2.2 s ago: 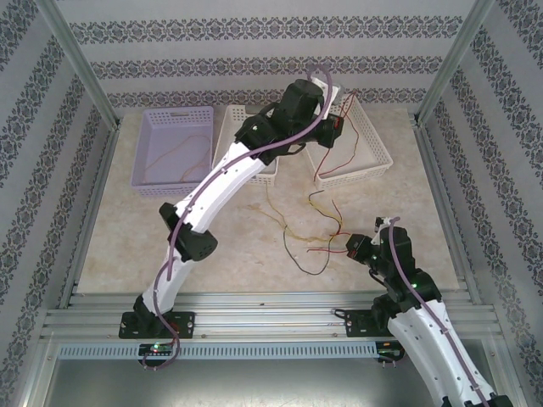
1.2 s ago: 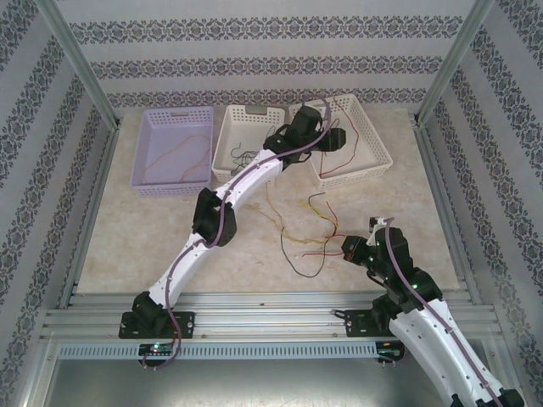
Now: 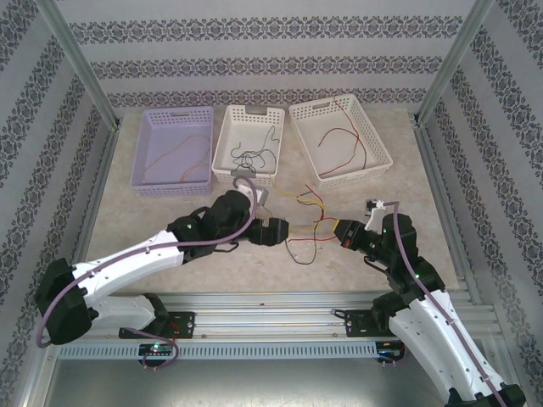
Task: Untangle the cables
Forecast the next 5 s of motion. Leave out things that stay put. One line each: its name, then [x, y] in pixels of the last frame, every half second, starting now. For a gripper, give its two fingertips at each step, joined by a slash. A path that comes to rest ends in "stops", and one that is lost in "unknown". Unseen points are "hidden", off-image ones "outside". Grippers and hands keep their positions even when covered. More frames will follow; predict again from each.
short red cable: [318, 222] [312, 220] [306, 221] [303, 223] [302, 224] [308, 221] [326, 219] [344, 216] [351, 205] [359, 183] [361, 159]
black cable: [305, 233] [303, 231] [302, 235] [300, 236] [299, 236] [281, 220] [253, 217] [225, 214] [253, 205] [269, 200] [271, 203]
yellow cable: [287, 220] [277, 219] [272, 222] [272, 224] [268, 231] [260, 232] [231, 214] [202, 195] [231, 191] [258, 191] [255, 193]
yellow cable: [297, 212] [291, 212] [284, 215] [280, 218] [278, 221] [272, 225] [236, 222] [199, 219] [224, 207] [247, 202] [246, 204]
robot's left gripper: [263, 221]/[287, 227] [260, 237]/[283, 245] [262, 238]/[284, 252] [268, 231]/[290, 249] [275, 235]/[287, 247] [272, 239]/[273, 239] [242, 227]/[243, 227] [194, 217]/[195, 218] [211, 216]/[212, 216] [232, 212]/[233, 213] [231, 215]/[232, 216]
robot's right gripper: [333, 224]/[334, 224] [326, 222]/[326, 222] [323, 223]/[323, 223] [318, 225]/[318, 225] [316, 224]/[316, 224] [329, 220]/[329, 220] [344, 216]/[344, 216] [362, 217]/[362, 217] [371, 205]/[371, 205] [381, 185]/[381, 185] [383, 160]/[384, 161]

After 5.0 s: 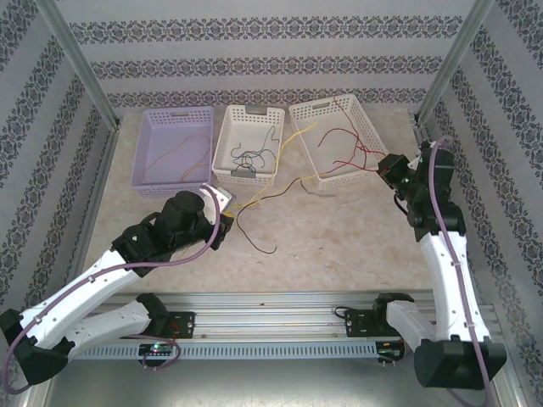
short red cable: [361, 159] [353, 149] [347, 139] [343, 131] [340, 141] [341, 148] [348, 163] stops
black cable: [271, 203] [271, 201] [271, 203] [271, 204] [271, 205] [271, 205] [271, 206] [278, 203] [295, 200] [306, 202] [313, 200]
yellow cable: [255, 193] [256, 193] [256, 193] [256, 193] [257, 193] [258, 193] [259, 193] [266, 189] [279, 186] [290, 189] [293, 189]
yellow cable: [246, 204] [246, 203] [246, 203] [246, 204] [247, 204] [247, 204] [248, 205] [255, 201] [271, 196] [282, 197] [285, 197]
robot's left gripper: [231, 215]/[232, 216] [230, 214]/[231, 215] [230, 214]/[231, 215] [230, 214]/[231, 215] [231, 215]/[232, 216] [232, 216]/[233, 216] [232, 216]/[233, 217] [239, 217]/[239, 218] [266, 201]/[267, 201] [274, 211]/[274, 211] [277, 212]/[277, 212]
robot's right gripper: [383, 160]/[383, 160] [371, 143]/[371, 143] [358, 129]/[358, 130] [353, 121]/[353, 121] [349, 134]/[349, 134] [346, 130]/[350, 132] [346, 117]/[355, 121] [337, 154]/[348, 158] [330, 211]/[339, 211] [287, 233]/[298, 228] [278, 224]/[290, 220]

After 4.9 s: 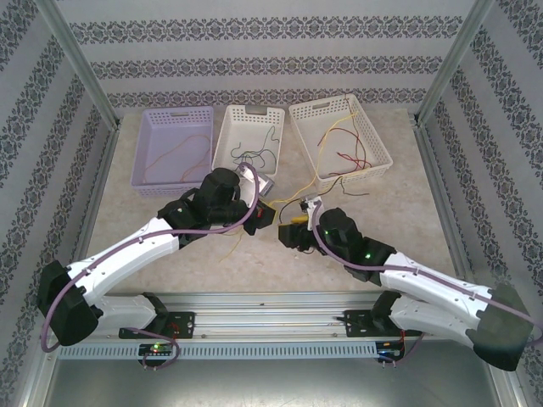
black cable: [311, 202] [320, 196] [329, 194] [344, 205] [376, 228] [373, 220] [364, 206] [331, 178] [299, 151] [262, 125] [249, 128]
yellow cable: [292, 190] [294, 186] [290, 180] [276, 172] [257, 163] [250, 159] [245, 155] [237, 150] [219, 142] [199, 137] [199, 137]
yellow cable: [284, 198] [289, 194] [286, 189] [266, 184] [238, 180] [237, 173] [241, 166] [234, 164] [218, 159] [204, 152] [204, 152]
robot's left gripper: [276, 212]/[277, 212] [276, 210]/[277, 211] [272, 205]/[272, 205] [257, 195]/[258, 196] [238, 185]/[239, 186] [230, 181]/[231, 181] [224, 184]/[225, 184] [220, 183]/[221, 183] [207, 180]/[208, 180] [191, 176]/[192, 177] [190, 176]/[191, 176]
robot's right gripper: [278, 226]/[291, 221] [283, 220]/[284, 220] [311, 219]/[311, 219] [357, 224]/[357, 224] [388, 231]/[388, 231] [389, 227]/[389, 227] [354, 206]/[354, 206] [320, 178]/[320, 178] [280, 141]/[280, 141] [244, 115]/[244, 115] [232, 122]/[232, 122]

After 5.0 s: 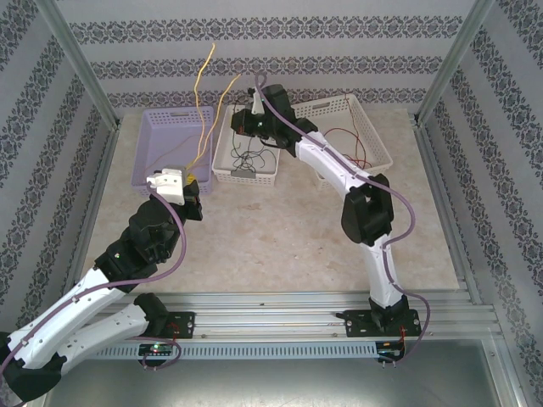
black cable: [249, 128] [257, 142] [258, 141] [260, 143] [268, 144] [273, 144] [276, 139] [275, 141] stops
yellow cable: [199, 137] [203, 137] [203, 137] [204, 138] [207, 139] [209, 139] [210, 139] [211, 140] stops
white basket with grey handles: [249, 145] [249, 145] [249, 145] [249, 145] [259, 145] [264, 148] stops
robot's right gripper: [232, 122]/[232, 122] [246, 147]/[246, 147] [248, 146]/[248, 146] [252, 152]/[259, 154] [267, 159]/[278, 161] [271, 145]/[283, 148] [270, 126]/[284, 128] [277, 144]/[289, 145] [279, 149]/[292, 150] [279, 158]/[292, 159] [278, 159]/[282, 159]

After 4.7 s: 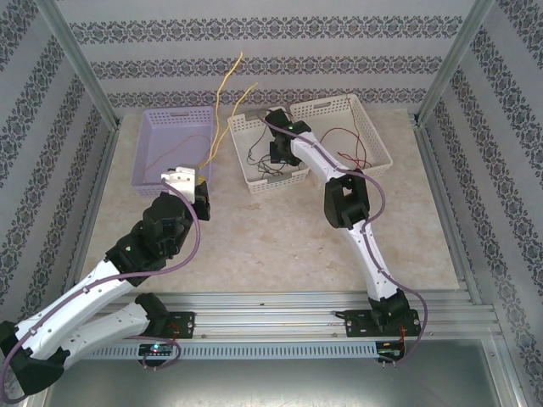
black cable: [275, 145] [270, 142] [272, 142] [274, 143] [274, 143] [273, 142] [272, 142] [267, 139] stops
robot's right gripper: [279, 159]/[291, 159] [273, 160]/[273, 160] [269, 142]/[278, 142] [283, 154]/[295, 153] [281, 164]/[293, 163] [280, 161]/[287, 161] [283, 161]/[283, 161] [270, 147]/[270, 147] [263, 139]/[263, 139] [261, 150]/[261, 150] [274, 160]/[274, 160]

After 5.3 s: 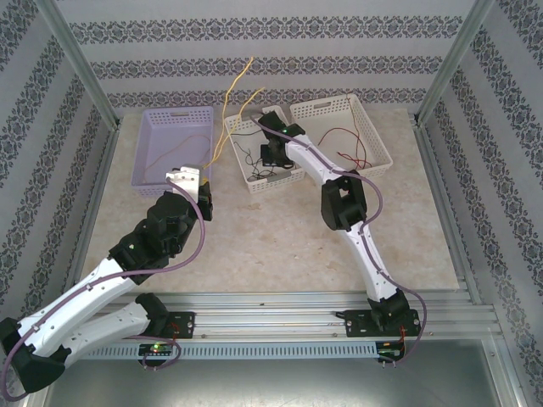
yellow cable: [220, 143] [224, 145] [247, 157] [258, 176] [266, 188] [263, 187] [263, 187] [262, 187] [261, 187] [257, 189] [262, 198]
yellow cable: [217, 156] [221, 157] [242, 169] [258, 189] [264, 201] [262, 199] [262, 198] [262, 197] [261, 197] [262, 197] [272, 192]
robot's left gripper: [202, 178]/[203, 178] [206, 179]/[207, 180] [237, 182]/[238, 182] [257, 204]/[257, 204] [267, 215]/[268, 215] [264, 214]/[264, 214] [263, 213]/[264, 213] [262, 213]/[263, 213] [263, 212]/[264, 212] [263, 213]/[264, 213] [256, 208]/[268, 212]
robot's right gripper: [272, 162]/[275, 162] [270, 131]/[281, 131] [293, 152]/[306, 153] [295, 186]/[304, 189] [282, 185]/[288, 186] [279, 190]/[285, 191] [277, 189]/[284, 190] [277, 192]/[284, 193] [273, 193]/[278, 194] [267, 189]/[270, 190] [275, 187]/[275, 187]

